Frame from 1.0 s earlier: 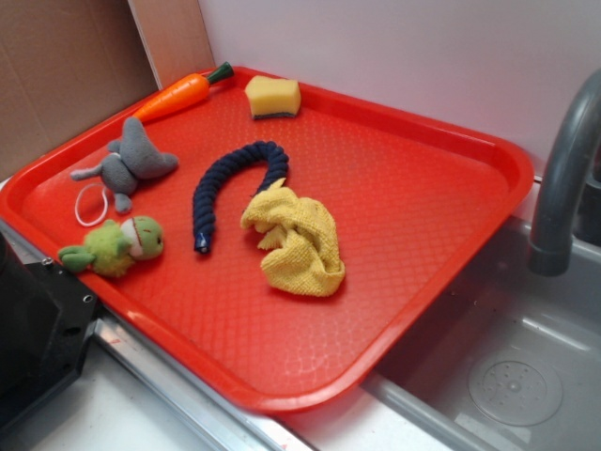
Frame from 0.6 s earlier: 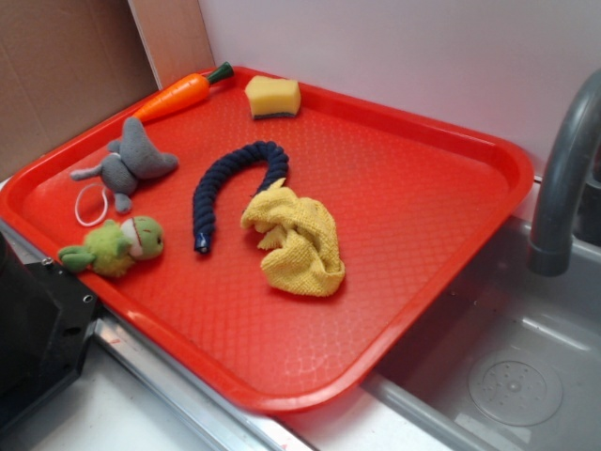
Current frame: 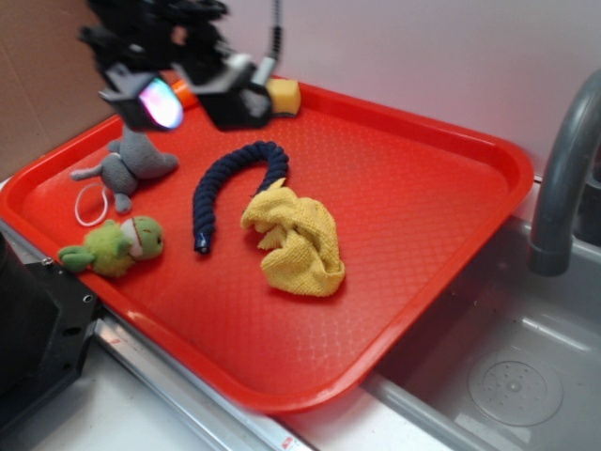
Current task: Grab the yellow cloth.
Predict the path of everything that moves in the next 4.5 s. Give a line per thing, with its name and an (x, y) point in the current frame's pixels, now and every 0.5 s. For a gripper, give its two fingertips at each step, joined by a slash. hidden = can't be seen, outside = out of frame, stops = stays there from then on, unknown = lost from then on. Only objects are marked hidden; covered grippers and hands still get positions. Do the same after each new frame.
yellow cloth: (297, 241) (297, 244) (295, 246) (282, 256) (280, 258) (280, 260) (281, 261) (272, 245) (230, 158) (153, 18)
robot's right gripper: (186, 149)/(254, 145) (280, 213)/(345, 211) (292, 226)/(324, 227) (253, 156)/(269, 158) (203, 87)/(227, 94) (290, 159)/(294, 204) (308, 223)/(272, 273) (302, 254)/(276, 292) (247, 180)/(245, 198) (168, 9)/(182, 18)

